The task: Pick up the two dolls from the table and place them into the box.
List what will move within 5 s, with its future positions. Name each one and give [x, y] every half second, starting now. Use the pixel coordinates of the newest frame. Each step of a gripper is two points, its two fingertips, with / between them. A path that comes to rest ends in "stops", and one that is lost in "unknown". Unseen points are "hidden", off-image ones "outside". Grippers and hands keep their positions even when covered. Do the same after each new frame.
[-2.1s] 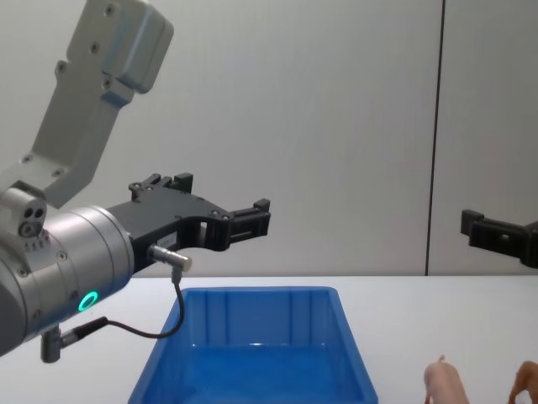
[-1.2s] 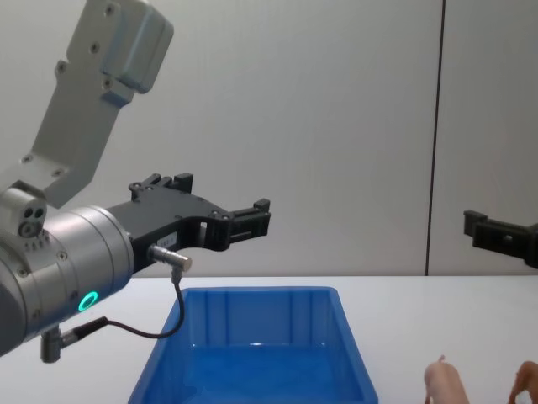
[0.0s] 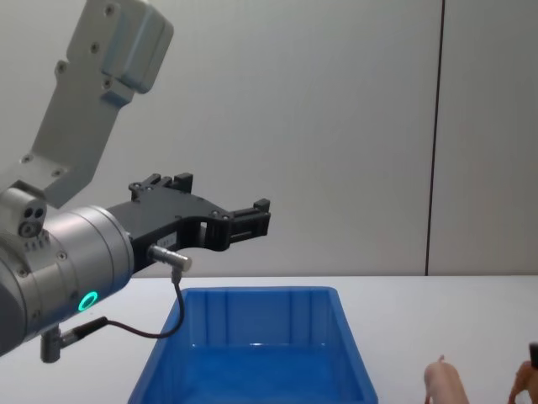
brown toy lion: [531, 389] [531, 389] [531, 388] [530, 333] [477, 249] [381, 253] [266, 334] [240, 390] stops
right gripper: [534, 355]/[536, 337] [535, 402]/[536, 387] outside [536, 349]/[536, 337] [477, 261]/[499, 248] [381, 262]/[403, 250] [318, 269]/[362, 255] [345, 281]/[402, 263] [406, 318]/[465, 300] [428, 379]/[489, 355] [432, 401]/[486, 390]

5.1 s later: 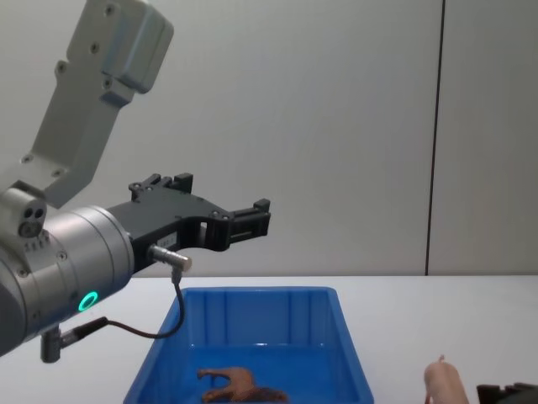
brown toy lion: [240, 390] [240, 390] [240, 390] [240, 390] [236, 390] [227, 391] [221, 392] stops
pink toy pig: [446, 390] [428, 384] [410, 330] [363, 282] [323, 282] [307, 345] [298, 383] stops
left gripper: [185, 183]/[263, 212] [185, 183]/[263, 212] [185, 183]/[263, 212] [185, 183]/[263, 212] [185, 183]/[263, 212] [185, 183]/[263, 212] [180, 184]/[258, 214] [139, 199]/[217, 232] [54, 246]/[135, 282] [8, 308]/[85, 345] [0, 359]/[74, 390]
right gripper: [431, 402]/[484, 396] [434, 402]/[466, 395] [424, 350]/[452, 340] [379, 287]/[408, 277] [349, 258]/[385, 245] [361, 274]/[410, 257] [387, 290]/[443, 269] [420, 299]/[475, 277] [430, 302]/[485, 279] stops

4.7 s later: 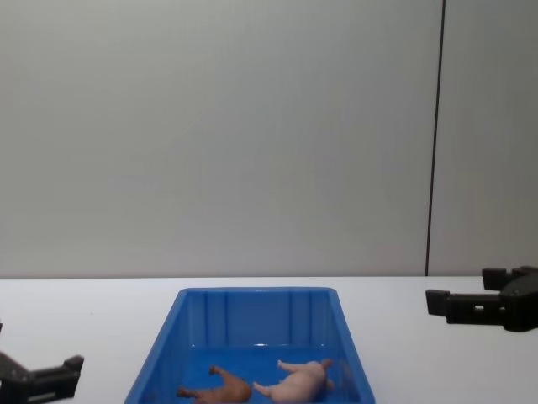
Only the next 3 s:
round blue toy: hidden hidden hidden hidden [66, 365] [124, 288] [189, 264]
left gripper: [0, 332]/[74, 368] [0, 377]/[74, 402] [15, 371]/[77, 395] [29, 366]/[80, 387] [44, 360]/[82, 378] [103, 285]/[138, 302] [169, 249]/[211, 278]

